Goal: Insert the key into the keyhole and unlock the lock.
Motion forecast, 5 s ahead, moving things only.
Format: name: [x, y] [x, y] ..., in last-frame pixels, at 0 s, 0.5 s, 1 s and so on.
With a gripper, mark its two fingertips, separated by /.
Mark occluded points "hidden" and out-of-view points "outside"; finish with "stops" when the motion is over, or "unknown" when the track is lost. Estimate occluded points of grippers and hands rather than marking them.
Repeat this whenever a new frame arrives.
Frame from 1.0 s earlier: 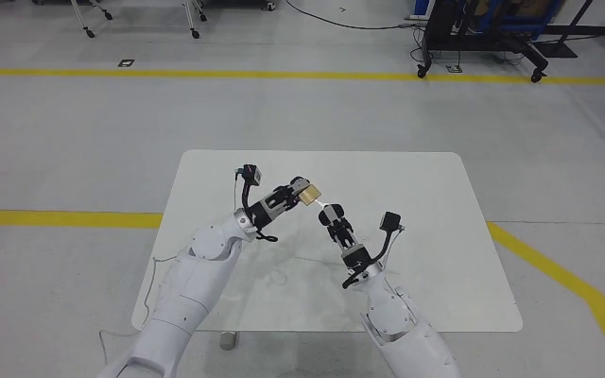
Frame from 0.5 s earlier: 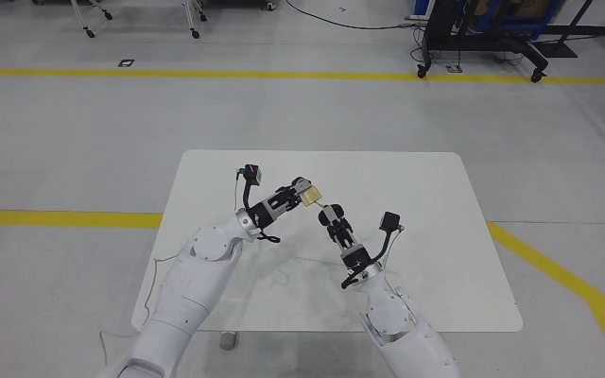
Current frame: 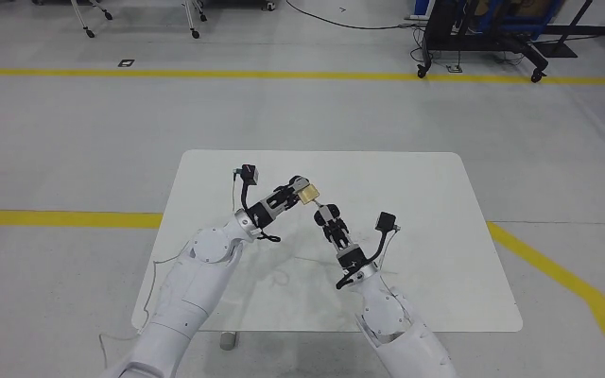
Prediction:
robot's right gripper: [321, 204]/[321, 204] [316, 207]/[316, 207] [317, 207]/[317, 207] [320, 206]/[320, 206] [322, 202]/[322, 202] [329, 199]/[327, 210] [360, 190]/[337, 202] [327, 195]/[327, 195] [329, 191]/[329, 192] [321, 204]/[311, 215] [312, 208]/[306, 215]

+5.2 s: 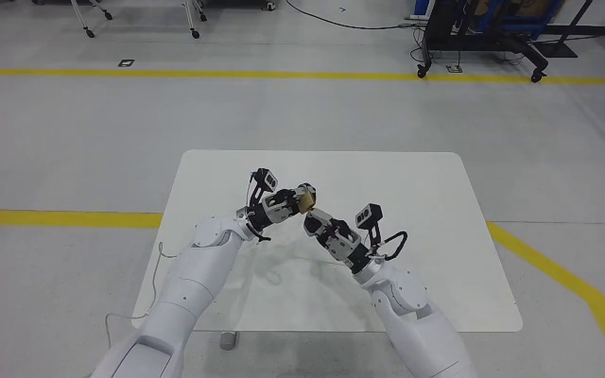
brass padlock: [305, 198] [306, 198] [308, 199] [310, 200] [310, 201] [310, 204] [315, 212] [321, 223] stops
small silver key: [309, 210] [311, 211] [313, 212] [315, 213] [314, 215] [311, 220] [316, 226] [325, 235] stops
robot's left gripper: [315, 188]/[315, 188] [317, 190]/[317, 190] [318, 191]/[318, 191] [319, 191]/[319, 190] [318, 190]/[318, 190] [315, 187]/[315, 187] [328, 209]/[328, 209] [325, 215]/[325, 215] [319, 217]/[330, 218] [307, 201]/[341, 207] [252, 157]/[298, 174]
robot's right gripper: [312, 207]/[308, 213] [312, 208]/[310, 210] [313, 211]/[311, 213] [317, 210]/[315, 212] [319, 208]/[315, 212] [370, 181]/[323, 216] [421, 178]/[372, 191] [421, 178]/[372, 191] [421, 178]/[372, 191] [421, 178]/[371, 191] [522, 153]/[455, 149]

